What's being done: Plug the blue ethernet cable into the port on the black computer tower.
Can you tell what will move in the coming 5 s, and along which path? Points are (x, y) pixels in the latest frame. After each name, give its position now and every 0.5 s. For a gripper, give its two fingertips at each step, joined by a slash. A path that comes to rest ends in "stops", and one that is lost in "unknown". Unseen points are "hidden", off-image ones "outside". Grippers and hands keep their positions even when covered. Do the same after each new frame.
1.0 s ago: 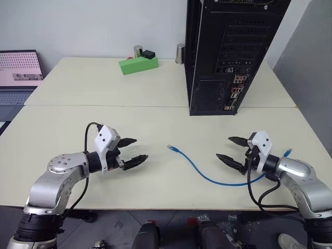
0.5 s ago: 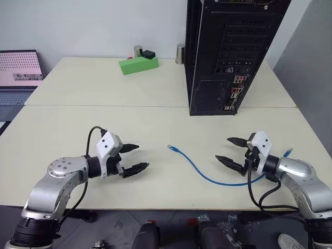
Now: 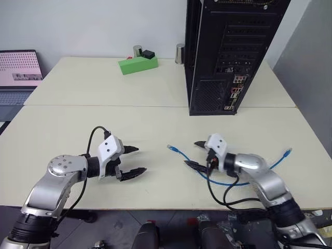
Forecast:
blue ethernet cable: (229, 184) (229, 184) (229, 184) (229, 187) (229, 187) (229, 188) (234, 191) (236, 192) (237, 191) (237, 191) (241, 191)
left gripper: (139, 149)/(147, 169) (142, 151)/(148, 172) (145, 148)/(150, 169) (163, 147)/(165, 169) (166, 152)/(166, 161) (167, 154)/(167, 160) (174, 155)/(174, 160) (179, 152)/(176, 158) (181, 148)/(177, 155) (182, 148)/(178, 155) (182, 141)/(181, 152)
right gripper: (194, 143)/(184, 161) (179, 146)/(173, 158) (176, 148)/(174, 151) (172, 154)/(171, 157) (171, 154)/(171, 158) (172, 154)/(171, 160) (187, 149)/(184, 165) (185, 150)/(179, 164) (182, 152)/(178, 160) (182, 152)/(179, 156) (190, 147)/(188, 151)

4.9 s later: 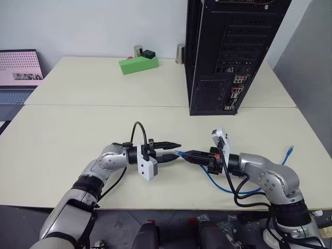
blue ethernet cable: (239, 193) (249, 181) (255, 166) (256, 159) (255, 157) (255, 156) (254, 155) (254, 154) (253, 153) stops
left gripper: (182, 145)/(179, 156) (182, 122)/(189, 137) (187, 107)/(201, 119) (188, 101)/(201, 114) (189, 99)/(201, 113) (190, 99)/(204, 113) (191, 99)/(207, 113) stops
right gripper: (183, 153)/(182, 156) (218, 127)/(216, 130) (236, 104)/(234, 107) (239, 95)/(237, 98) (238, 92)/(236, 95) (238, 91)/(236, 94) (237, 90)/(235, 93) (236, 89)/(234, 92) (235, 88)/(233, 91) (233, 87)/(231, 90) (233, 86)/(230, 92)

